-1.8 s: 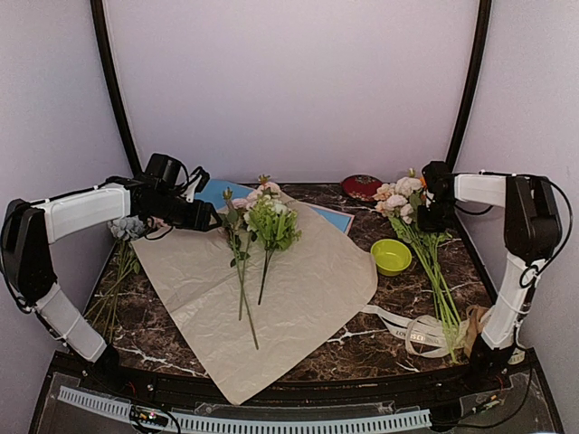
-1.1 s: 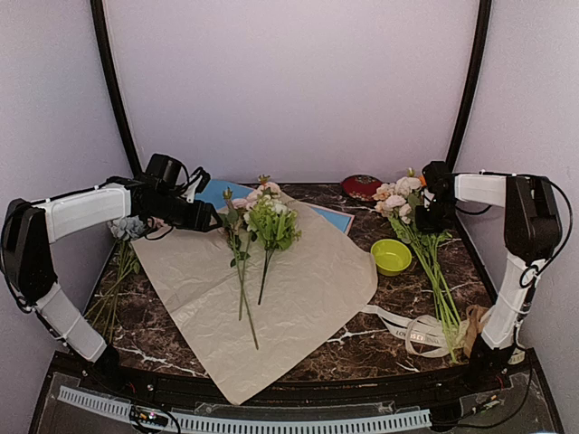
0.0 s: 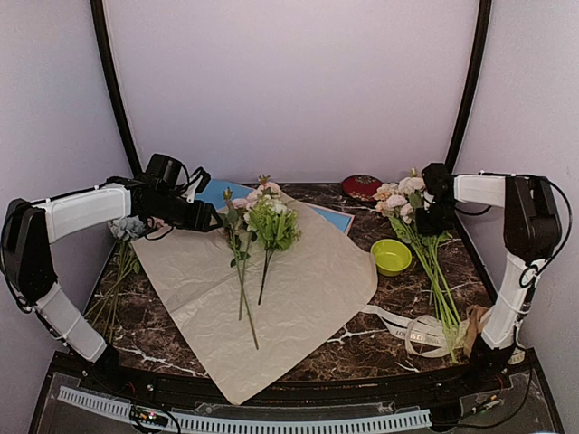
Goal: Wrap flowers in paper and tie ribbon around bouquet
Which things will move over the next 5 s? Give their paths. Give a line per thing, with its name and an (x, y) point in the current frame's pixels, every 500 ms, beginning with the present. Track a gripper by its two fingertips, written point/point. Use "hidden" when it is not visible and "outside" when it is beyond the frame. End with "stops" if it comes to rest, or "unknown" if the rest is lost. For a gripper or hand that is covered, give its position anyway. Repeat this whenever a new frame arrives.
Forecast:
white rose stem: (423, 235) (385, 186) (347, 136) (253, 206) (234, 236) (238, 254) (238, 255) (238, 255) (239, 255) (245, 255) (248, 255)
robot's left gripper: (205, 222)/(222, 224) (205, 222)/(222, 224) (205, 222)/(221, 224) (203, 221)/(220, 223) (203, 221)/(220, 223) (202, 221)/(219, 223) (204, 220)/(220, 220) (199, 263)/(217, 262) (205, 293)/(224, 296) (219, 296)/(237, 300) (239, 293)/(250, 311)
robot's right gripper: (427, 233)/(428, 232) (446, 190)/(446, 190) (342, 153)/(343, 153) (234, 229)/(235, 229) (238, 251)/(243, 251) (273, 199)/(281, 199) (329, 211)/(338, 211) (347, 277)/(355, 275) (357, 286)/(366, 284) (361, 277)/(369, 275) (321, 292)/(328, 287)

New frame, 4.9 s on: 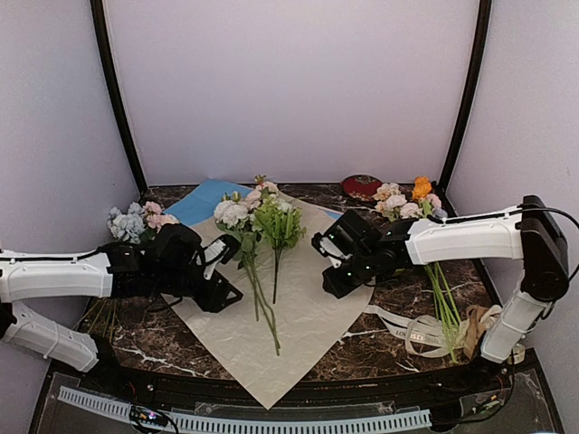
beige wrapping paper: (264, 286) (261, 286) (261, 286) (261, 286) (261, 286) (260, 285) (260, 285) (260, 285) (259, 281) (259, 277) (260, 273)
robot's left gripper: (228, 284)/(241, 297) (248, 363)/(237, 394) (248, 370)/(234, 396) (252, 377)/(241, 395) (259, 359)/(246, 381) (258, 355)/(241, 382) (262, 355)/(244, 380) (254, 354)/(252, 358) (255, 343)/(255, 343) (255, 340)/(255, 341) (256, 333)/(253, 344)
robot's right gripper: (326, 287)/(334, 282) (308, 312)/(315, 306) (303, 319)/(309, 314) (298, 320)/(304, 315) (296, 320)/(302, 315) (297, 321)/(303, 315) (297, 321)/(303, 315) (294, 323)/(300, 317) (307, 336)/(309, 320) (311, 368)/(306, 345) (304, 349)/(304, 349)

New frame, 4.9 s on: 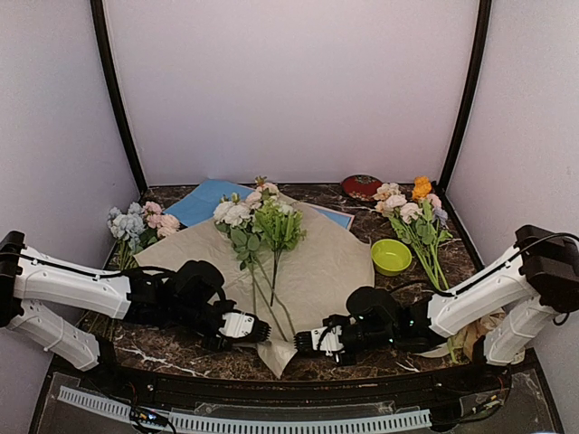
robot's left gripper: (255, 338)/(254, 341) (252, 324)/(241, 360) (240, 316)/(235, 351) (239, 314)/(240, 327) (238, 316)/(238, 317) (232, 311)/(232, 311) (232, 306)/(232, 306) (223, 296)/(226, 301) (204, 258)/(214, 271) (237, 298)/(244, 311) (222, 311)/(232, 319)
robot's right gripper: (303, 350)/(303, 349) (300, 331)/(300, 331) (302, 333)/(302, 333) (304, 333)/(304, 333) (303, 337)/(303, 329) (307, 345)/(308, 334) (310, 331)/(311, 331) (312, 327)/(312, 327) (313, 324)/(313, 324) stops

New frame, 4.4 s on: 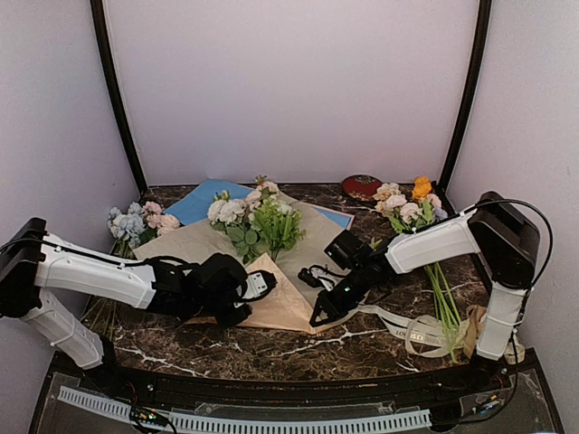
robot's left gripper: (242, 292)/(249, 307) (226, 307)/(236, 316) (209, 316)/(220, 320) (181, 313)/(192, 315) (230, 293)/(239, 300) (224, 317)/(232, 324) (222, 321)/(230, 326) (216, 320)/(224, 325) (215, 322)/(223, 326) (212, 323)/(220, 327) (206, 326)/(215, 328)
robot's right gripper: (313, 323)/(313, 323) (314, 322)/(314, 322) (314, 320)/(314, 320) (314, 320)/(314, 320) (314, 318)/(316, 318) (302, 291)/(305, 289) (281, 333)/(281, 333) (318, 332)/(318, 332) (344, 326)/(344, 326) (273, 317)/(273, 317) (280, 329)/(280, 329)

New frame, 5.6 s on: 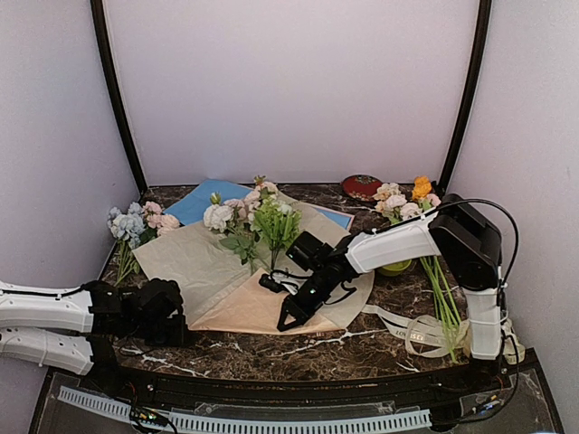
white rose stem: (246, 248) (246, 248) (246, 248) (246, 248) (245, 248) (244, 248) (237, 251) (230, 256) (224, 259) stops
robot's left gripper: (185, 337)/(189, 337) (214, 316)/(217, 317) (211, 329)/(213, 330) stops
robot's right gripper: (281, 329)/(281, 329) (281, 329)/(281, 329) (284, 330)/(284, 330) (308, 332)/(308, 332) (325, 331)/(325, 331) (340, 328)/(340, 328) (288, 277)/(288, 277) (296, 293)/(296, 293) (287, 307)/(287, 307) (260, 244)/(263, 243) (221, 272)/(230, 264)

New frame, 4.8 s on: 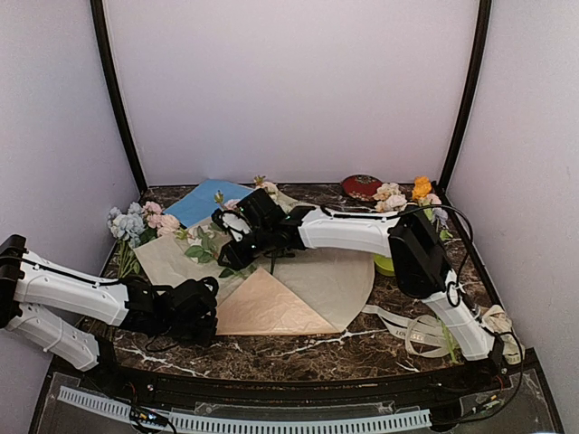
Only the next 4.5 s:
white rose stem: (223, 261) (226, 255) (234, 252) (242, 248) (242, 254) stops
robot's left gripper: (211, 330)/(213, 330) (211, 330)/(213, 330) (211, 330)/(212, 330) (211, 329)/(212, 329) (211, 329)/(212, 329) (211, 329)/(212, 329) (205, 322)/(218, 328) (200, 317)/(223, 329) (208, 322)/(229, 335) (208, 324)/(228, 336)
robot's right gripper: (221, 262)/(231, 254) (228, 258)/(231, 256) (236, 248)/(236, 247) (248, 236)/(248, 236) (244, 237)/(252, 236) (260, 252)/(270, 248) (293, 286)/(302, 280) (292, 294)/(295, 292) (286, 299)/(286, 299) (284, 303)/(287, 304)

